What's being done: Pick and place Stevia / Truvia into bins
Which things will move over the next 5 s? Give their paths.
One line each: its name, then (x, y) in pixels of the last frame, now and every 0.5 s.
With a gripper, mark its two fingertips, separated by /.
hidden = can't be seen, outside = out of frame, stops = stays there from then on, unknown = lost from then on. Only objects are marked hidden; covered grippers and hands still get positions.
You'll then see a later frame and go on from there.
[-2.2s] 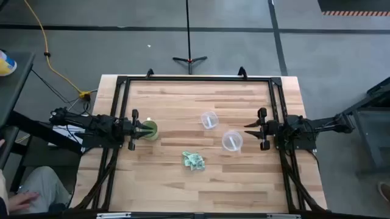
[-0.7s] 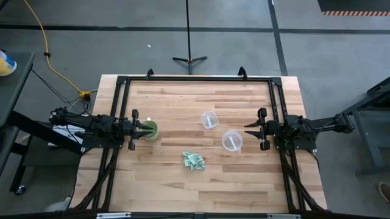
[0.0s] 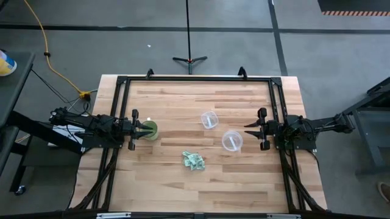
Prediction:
robot's right gripper: (245, 131)/(244, 127) (245, 131)/(244, 127) (245, 131)/(244, 127) (245, 131)/(244, 127) (245, 131)/(244, 127) (245, 130)/(245, 126) (247, 129)/(246, 126) (247, 124)/(247, 119) (227, 139)/(226, 129) (212, 155)/(212, 146) (203, 172)/(204, 165)

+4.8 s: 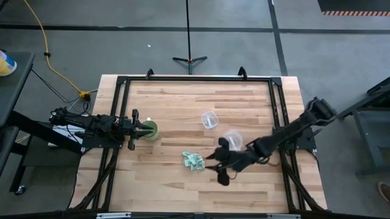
robot's right gripper: (205, 167)/(206, 160) (203, 169)/(204, 163) (199, 168)/(201, 159) (201, 169)/(204, 159) (201, 168)/(204, 159) (201, 167)/(203, 161) (199, 166)/(199, 165) (204, 157)/(204, 157) (222, 148)/(222, 148) (231, 141)/(231, 141) (232, 137)/(232, 137)

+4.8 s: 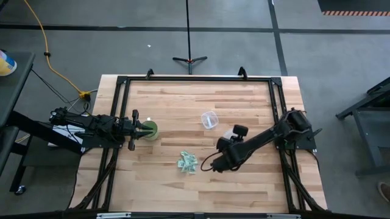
green sweetener packet: (193, 162) (193, 162) (193, 162) (193, 162) (193, 162) (193, 162) (193, 162) (193, 163) (205, 155) (220, 144) hidden
robot's right gripper: (234, 138)/(234, 138) (233, 138)/(233, 138) (229, 140)/(231, 136) (198, 158)/(199, 149) (192, 166)/(191, 158) (192, 167)/(191, 160) (194, 166)/(194, 161) (194, 165)/(194, 163) (196, 160)/(196, 160) (225, 145)/(225, 145) (234, 143)/(234, 143)

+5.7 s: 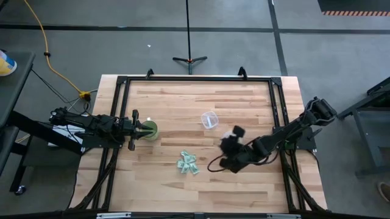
green sweetener packet: (194, 169) (194, 169) (194, 169) (194, 168) (197, 169) (209, 159) hidden hidden (229, 142) hidden hidden
robot's right gripper: (219, 145)/(220, 140) (196, 167)/(197, 160) (194, 175)/(193, 165) (196, 172)/(195, 166) (197, 172)/(197, 172) (213, 156)/(213, 156) (232, 143)/(232, 142) (228, 143)/(230, 137) (196, 158)/(196, 150) (192, 163)/(191, 153) (194, 163)/(194, 154)

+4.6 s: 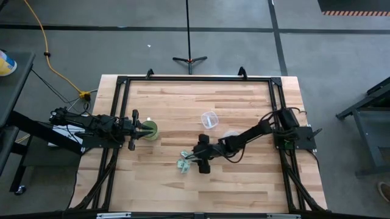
green sweetener packet: (191, 159) (191, 159) (191, 158) (191, 158) hidden hidden hidden hidden hidden (232, 144) (232, 144)
robot's right gripper: (192, 162)/(192, 153) (194, 162)/(194, 154) (194, 160)/(194, 156) (194, 160)/(194, 160) (206, 152)/(206, 152) (231, 141)/(231, 141) (229, 140)/(230, 136) (210, 149)/(210, 143) (233, 134)/(233, 131) (243, 125)/(243, 124) (244, 126)/(244, 125)

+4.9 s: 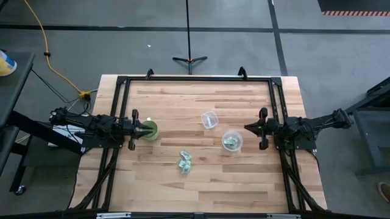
robot's left gripper: (153, 128)/(153, 131) (154, 119)/(154, 129) (176, 130)/(175, 140) (181, 146)/(182, 155) (178, 153)/(181, 160) (177, 155)/(181, 161) (178, 154)/(181, 161) (177, 157)/(180, 163) (178, 157)/(180, 163) (179, 161)/(179, 161) (187, 152)/(187, 152)

